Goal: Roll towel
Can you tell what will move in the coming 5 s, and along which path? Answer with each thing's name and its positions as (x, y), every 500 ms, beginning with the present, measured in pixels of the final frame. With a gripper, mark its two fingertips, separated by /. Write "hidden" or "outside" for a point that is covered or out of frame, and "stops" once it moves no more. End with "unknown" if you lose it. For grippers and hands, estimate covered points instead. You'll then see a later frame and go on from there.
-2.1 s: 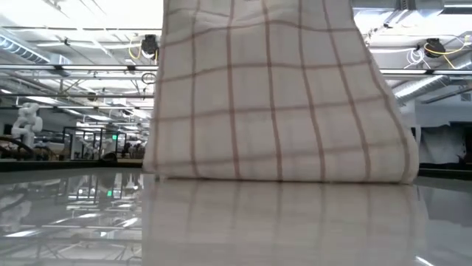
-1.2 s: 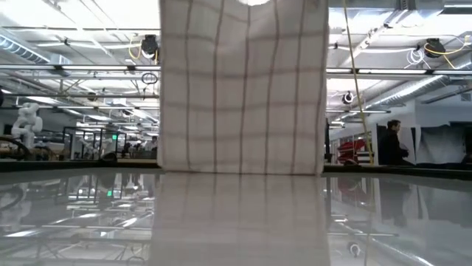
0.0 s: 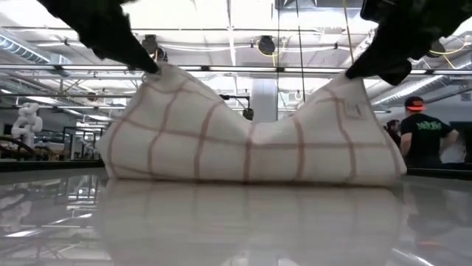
white checked towel: (251, 140) (254, 121) (263, 97) (268, 112) (272, 136) (275, 150) (278, 161) (283, 166) (289, 171) (294, 175) (294, 176)
robot's left gripper: (157, 69)/(157, 69) (152, 59)/(152, 59) outside outside (156, 60)/(156, 60) (154, 99)/(154, 99) (161, 118)/(161, 118) (160, 129)/(161, 128) (162, 129)/(169, 128) (184, 104)/(190, 97) (184, 123)/(186, 121)
robot's right gripper: (349, 77)/(349, 77) (358, 26)/(358, 26) outside (404, 12)/(404, 12) (395, 82)/(395, 82) (384, 102)/(384, 102) (379, 131)/(379, 131) (369, 137)/(369, 138) (367, 138)/(377, 143) (374, 87)/(382, 100) (354, 140)/(355, 140)

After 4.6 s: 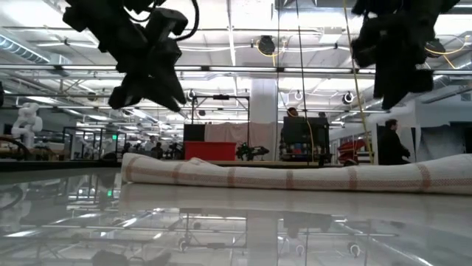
white checked towel: (295, 176) (294, 176) (283, 175) (258, 173) (236, 172) (232, 171) (254, 172) (277, 172) stops
robot's left gripper: (180, 109)/(185, 101) (181, 144)/(182, 143) (165, 187)/(165, 187) (165, 184)/(166, 184) (169, 131)/(169, 131) (177, 110)/(178, 109) (158, 190)/(161, 189) (170, 184)/(172, 183) (179, 173)/(180, 173) (176, 130)/(177, 128) (154, 135)/(156, 133)
robot's right gripper: (379, 97)/(386, 107) (362, 152)/(362, 153) (365, 178)/(365, 178) (346, 170)/(346, 170) (364, 140)/(364, 140) (324, 149)/(324, 149) (333, 184)/(333, 184) (372, 175)/(372, 175) (393, 156)/(393, 156) (414, 144)/(414, 145) (404, 174)/(399, 177)

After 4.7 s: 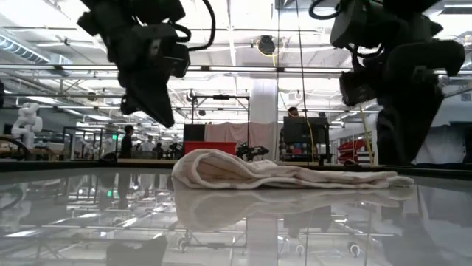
robot's left gripper: (169, 126)/(170, 124) (150, 149)/(152, 148) (191, 132)/(196, 124) (176, 124)/(147, 123) (203, 164)/(169, 184) (181, 175)/(154, 187) (192, 121)/(167, 126) (191, 129)/(168, 135) (198, 129)/(178, 136) (208, 143)/(191, 151) (206, 144)/(189, 151)
robot's right gripper: (413, 158)/(411, 161) (396, 178)/(391, 182) (399, 181)/(398, 183) (390, 168)/(391, 172) (411, 142)/(410, 148) (392, 153)/(370, 150) (412, 182)/(370, 170) (428, 185)/(379, 172) (407, 185)/(359, 164) (386, 185)/(342, 162) (420, 192)/(372, 173)

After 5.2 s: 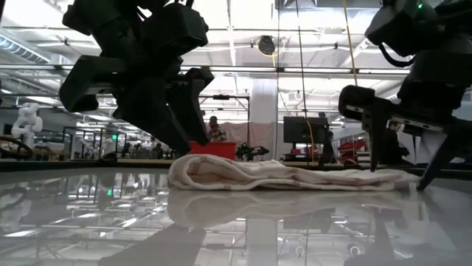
white checked towel: (280, 175) (281, 175) (281, 175) (276, 174) (266, 173) (258, 173) (251, 172) (251, 172) (265, 173) (270, 174) (259, 172)
robot's left gripper: (206, 144)/(188, 152) (206, 150)/(188, 159) (208, 153)/(191, 163) (211, 152)/(195, 161) (218, 150)/(205, 159) (237, 119)/(231, 123) (165, 134)/(159, 131) (149, 146)/(133, 148) (183, 176)/(172, 183) (184, 178)/(173, 185) (192, 152)/(188, 153)
robot's right gripper: (423, 191)/(377, 175) (442, 181)/(385, 162) (395, 182)/(355, 159) (384, 181)/(347, 158) (373, 188)/(346, 173) (364, 178)/(362, 177) (351, 157)/(351, 157) (360, 169)/(351, 168) (392, 182)/(353, 171) (376, 193)/(355, 186) (358, 182)/(357, 182)

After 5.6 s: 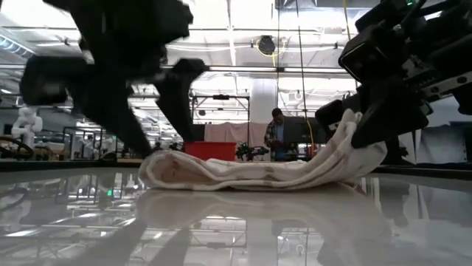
white checked towel: (267, 167) (270, 168) (270, 168) (275, 154) (279, 139) (283, 126) (283, 116) (292, 121) (302, 126) (309, 133) (318, 147)
robot's left gripper: (190, 142)/(150, 158) (204, 140)/(162, 159) (182, 161)/(133, 182) (192, 171)/(151, 193) (201, 144)/(199, 145) (205, 90)/(204, 89) (193, 84)/(193, 83) (206, 60)/(206, 58) (198, 96)/(198, 95) (200, 99)/(201, 97) (202, 134)/(202, 132)
robot's right gripper: (345, 144)/(344, 144) (348, 149)/(347, 149) (349, 151)/(348, 151) (346, 150)/(346, 150) (342, 141)/(342, 141) (343, 90)/(343, 91) (350, 61)/(350, 61) (345, 36)/(345, 37) (362, 90)/(363, 91) (380, 98)/(380, 98) (385, 126)/(386, 127)

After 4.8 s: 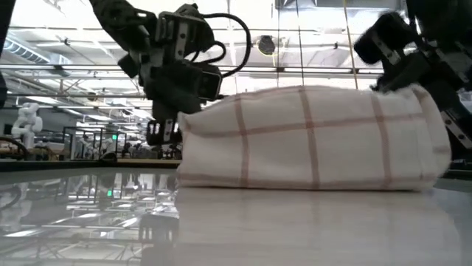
white checked towel: (315, 143) (323, 152) (330, 160) (332, 156) (332, 155) (331, 150) (329, 140) (326, 163) (318, 171) (313, 170) (307, 169)
robot's left gripper: (192, 126)/(192, 124) (199, 134)/(200, 132) (201, 149)/(206, 138) (229, 132)/(236, 113) (224, 152)/(226, 138) (242, 151)/(242, 143) (224, 95)/(224, 93) (222, 149)/(223, 147) (206, 170)/(206, 168) (198, 176)/(199, 175) (193, 180)/(194, 178)
robot's right gripper: (377, 109)/(378, 110) (388, 147)/(389, 148) (396, 158)/(396, 159) (392, 155)/(393, 155) (392, 153)/(393, 153) (391, 151)/(392, 152) (384, 107)/(385, 109) (408, 149)/(422, 163) (386, 155)/(411, 183) (384, 108)/(389, 146) (389, 103)/(364, 124)

